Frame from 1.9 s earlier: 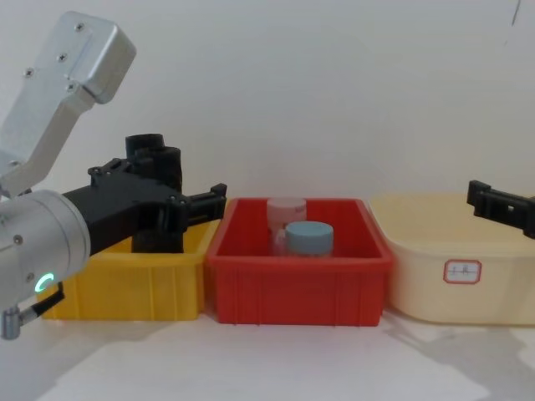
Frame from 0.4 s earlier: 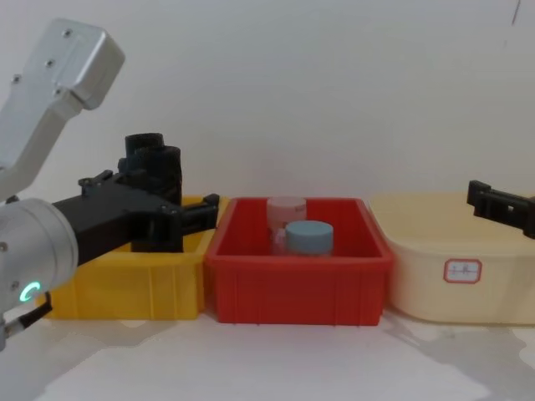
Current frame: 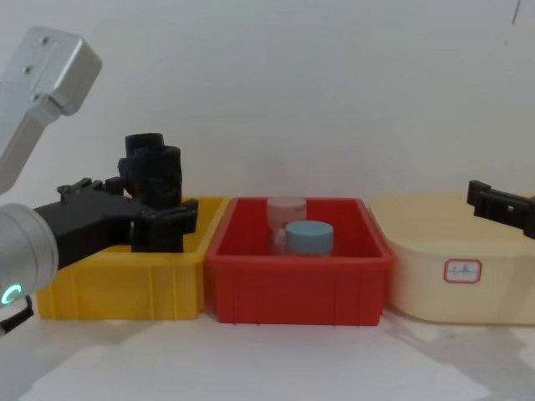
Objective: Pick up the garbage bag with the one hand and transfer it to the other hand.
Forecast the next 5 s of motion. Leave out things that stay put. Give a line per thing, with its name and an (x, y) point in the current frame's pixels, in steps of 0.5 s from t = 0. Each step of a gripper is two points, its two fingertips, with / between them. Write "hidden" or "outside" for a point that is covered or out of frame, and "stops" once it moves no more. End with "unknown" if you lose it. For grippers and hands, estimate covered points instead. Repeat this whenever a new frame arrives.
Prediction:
black garbage bag roll: (159, 224) (159, 224) (159, 224) (161, 222) (162, 217) (166, 181) (213, 119) (303, 128) (372, 142) (400, 149) (410, 151)
robot's left gripper: (124, 181)/(193, 205) (109, 193)/(175, 212) (121, 185)/(184, 200) (149, 168)/(198, 179) (165, 160)/(192, 165) (173, 120)/(195, 124) (225, 59)/(247, 64) (319, 58)/(340, 63) (396, 84)/(417, 88) (425, 88)/(447, 92) (434, 89)/(456, 94)
robot's right gripper: (469, 195)/outside (469, 195)/outside (469, 195)/outside (469, 195)/outside (469, 195)/outside (469, 195)/outside (469, 195)/outside (469, 195)/outside (469, 195)/outside (442, 190)/(516, 177) (408, 206)/(476, 193)

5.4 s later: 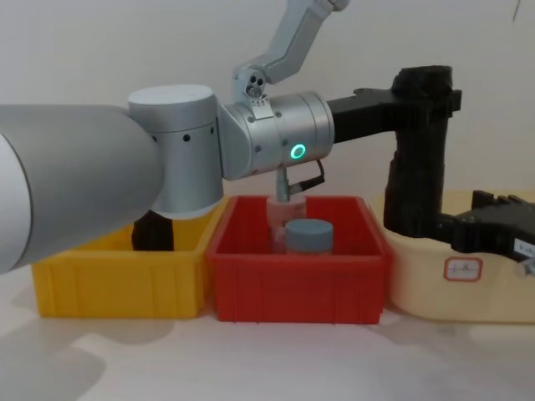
black garbage bag roll: (418, 152) (418, 152) (419, 153) (419, 153) (429, 148) (441, 142) hidden hidden hidden hidden hidden
robot's left gripper: (437, 89)/(458, 94) (437, 89)/(459, 94) (438, 90)/(459, 94) (437, 90)/(459, 94) (437, 89)/(459, 94) (426, 87)/(474, 97) (420, 86)/(480, 99) (420, 86)/(480, 99) (417, 88)/(478, 100) (380, 76)/(441, 86) (320, 41)/(381, 50)
robot's right gripper: (405, 214)/(471, 201) (402, 205)/(466, 192) (383, 198)/(444, 185) (378, 195)/(427, 185) (389, 188)/(423, 182) (404, 182)/(438, 176) (469, 174)/(505, 169) outside outside outside (470, 91)/outside

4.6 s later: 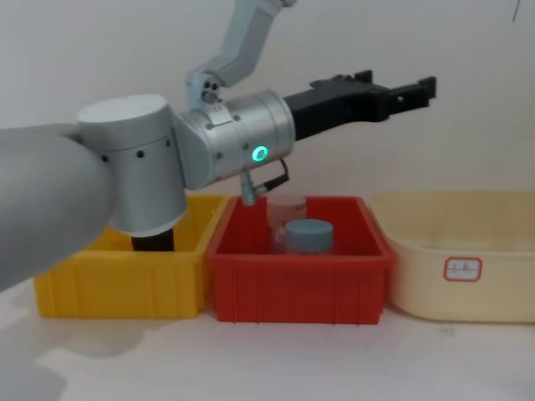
toothpick jar with blue lid: (308, 262) (308, 262) (308, 262) (308, 262) (308, 262) (308, 262) (308, 262) (308, 262) (308, 262) (309, 262) (320, 251)
robot's left gripper: (372, 72)/(432, 81) (311, 38)/(372, 47) (284, 38)/(345, 49) (279, 47)/(339, 58) (278, 49)/(337, 61) stops
robot's right gripper: outside (459, 99)/(525, 75) (393, 159)/(453, 131) (358, 195)/(416, 166) (329, 206)/(385, 184) (297, 216)/(350, 195) (292, 219)/(343, 199) (284, 225)/(334, 208) (279, 232)/(329, 214) (279, 244)/(328, 223) (287, 244)/(321, 230)

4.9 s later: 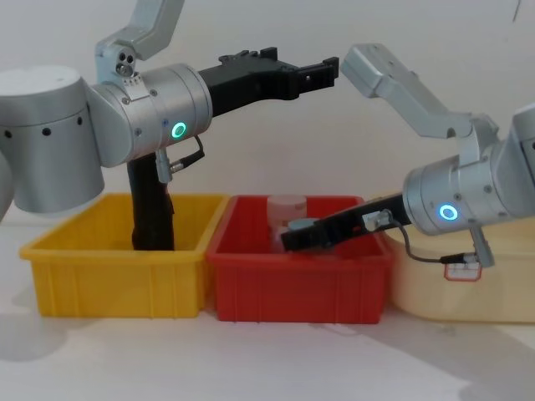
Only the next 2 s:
toothpick jar with blue lid: (311, 261) (357, 215) (402, 169) (448, 123) (445, 204)
robot's right gripper: (284, 245)/(321, 229) (301, 217)/(334, 205) (361, 116)/(397, 112) (428, 102)/(466, 95) (432, 156)/(488, 140)

